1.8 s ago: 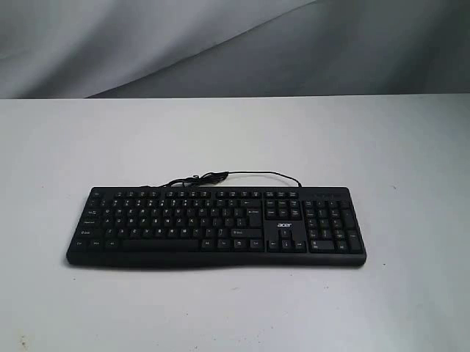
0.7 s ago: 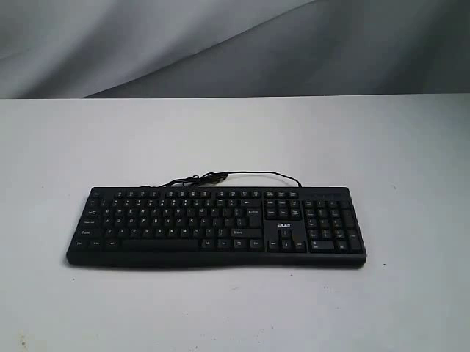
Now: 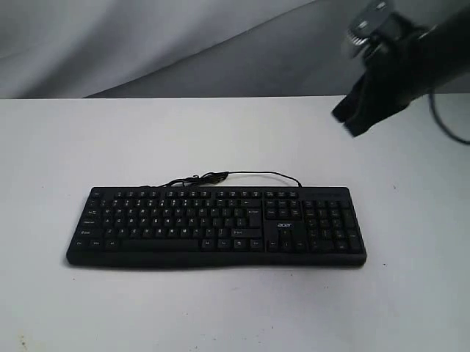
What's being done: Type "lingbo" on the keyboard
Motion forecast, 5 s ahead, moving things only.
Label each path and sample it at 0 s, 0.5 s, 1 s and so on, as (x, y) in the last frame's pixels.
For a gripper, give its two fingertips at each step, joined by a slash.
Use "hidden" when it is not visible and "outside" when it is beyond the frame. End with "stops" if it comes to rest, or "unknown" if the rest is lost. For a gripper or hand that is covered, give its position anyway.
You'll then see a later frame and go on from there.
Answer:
robot's right gripper: (337, 117)/(337, 117) (206, 177)/(206, 177) (176, 201)/(176, 201) (197, 203)/(197, 203) (199, 215)/(199, 215) (196, 216)/(196, 216) (197, 217)/(197, 217) (197, 219)/(197, 219) (197, 220)/(197, 220) (193, 211)/(193, 211) (177, 203)/(177, 203)

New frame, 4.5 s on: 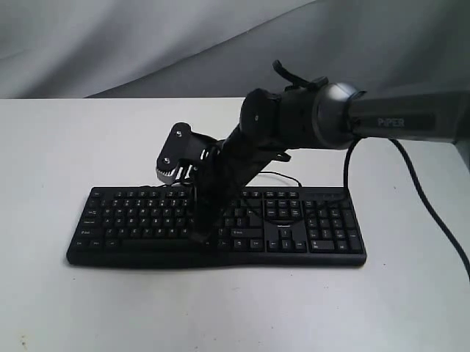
robot's right gripper: (193, 211)/(193, 211) (177, 203)/(177, 203) (181, 208)/(181, 208) (182, 209)/(182, 209) (184, 208)/(184, 208) (184, 209)/(184, 209) (173, 208)/(173, 208) (166, 218)/(166, 218) (168, 226)/(168, 226) (164, 226)/(164, 226) (164, 233)/(164, 233)

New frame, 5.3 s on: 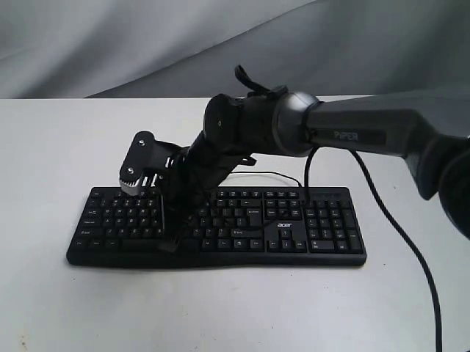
robot's right gripper: (161, 220)/(161, 220) (148, 205)/(148, 205) (149, 215)/(149, 215) (148, 218)/(148, 218) (149, 221)/(149, 221) (149, 218)/(149, 218) (152, 228)/(152, 228) (151, 223)/(151, 223) (151, 228)/(151, 228) (150, 221)/(150, 221) (183, 192)/(183, 192)

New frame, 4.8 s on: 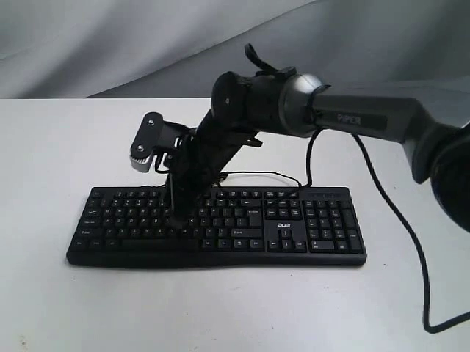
robot's right gripper: (166, 202)/(166, 202) (191, 193)/(191, 193) (195, 202)/(195, 202) (195, 208)/(195, 208) (195, 209)/(195, 209) (195, 205)/(195, 205) (195, 81)/(195, 81) outside outside outside outside

